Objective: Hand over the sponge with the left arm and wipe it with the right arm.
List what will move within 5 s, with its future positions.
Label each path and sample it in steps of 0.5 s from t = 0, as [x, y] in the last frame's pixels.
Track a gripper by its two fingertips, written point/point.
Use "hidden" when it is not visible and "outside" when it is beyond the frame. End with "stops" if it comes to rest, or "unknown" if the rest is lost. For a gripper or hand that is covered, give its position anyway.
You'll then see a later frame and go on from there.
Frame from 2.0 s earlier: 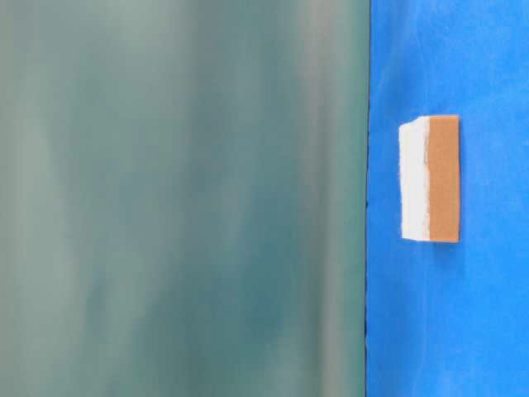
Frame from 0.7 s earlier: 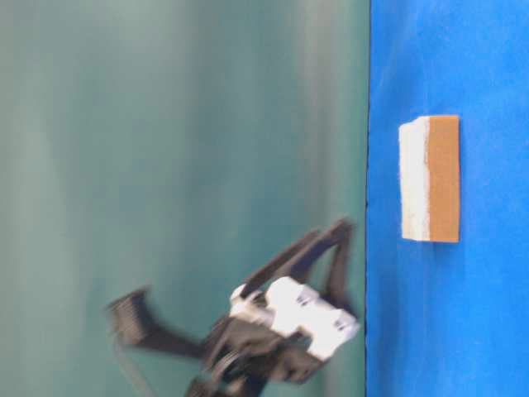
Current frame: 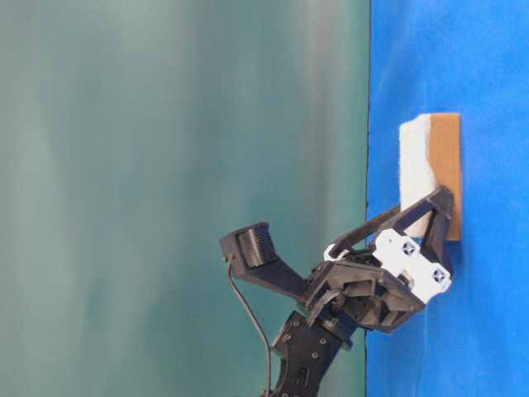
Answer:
brown and white sponge: [431, 177] [429, 179] [353, 189] [330, 206] [326, 205] [322, 203] [327, 205] [331, 207] [329, 208] [336, 205] [362, 201]
left gripper: [449, 190]/[408, 203] [448, 193]/[417, 201] [365, 207]/[346, 210] [341, 231]/[327, 229] [337, 231]/[324, 228] [333, 228]/[321, 224] [334, 229]/[322, 226] [336, 231]/[324, 227] [331, 226]/[319, 224] [317, 256]/[293, 251] [294, 316]/[275, 296]
right gripper: outside outside outside outside [179, 18]/[169, 24] [223, 91]/[216, 102] [303, 165]/[286, 173] [343, 187]/[317, 188] [335, 187]/[323, 185] [339, 181]/[329, 179] [363, 176]/[353, 174]

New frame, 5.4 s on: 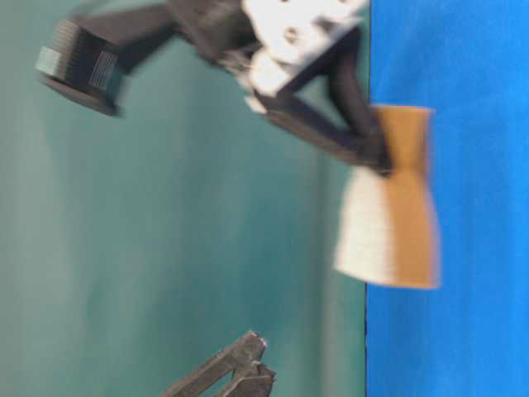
brown and white sponge: [389, 197] [519, 189] [483, 181] [495, 184] [526, 236] [506, 186] [461, 175] [521, 193] [519, 202] [499, 178] [498, 178]
left gripper: [273, 372]/[261, 337] [273, 373]/[261, 337] [274, 373]/[262, 337] [275, 373]/[262, 337] [275, 373]/[262, 336] [278, 374]/[265, 337] [291, 373]/[275, 337] stops
right gripper: [388, 172]/[377, 170] [518, 167]/[509, 165] [480, 163]/[470, 161] [498, 161]/[489, 160] [527, 152]/[527, 153] [502, 156]/[492, 155] [462, 159]/[452, 157] [527, 158]/[522, 155] [520, 154]/[517, 153] [496, 159]/[484, 158] [490, 158]/[478, 157]

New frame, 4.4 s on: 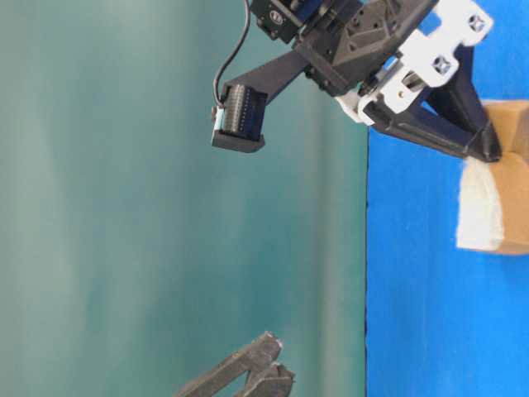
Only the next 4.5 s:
right gripper: [496, 159]/[484, 158] [495, 159]/[483, 158] [436, 147]/[423, 150] [363, 133]/[346, 139] [289, 118]/[270, 129] [235, 44]/[223, 62] outside outside outside outside

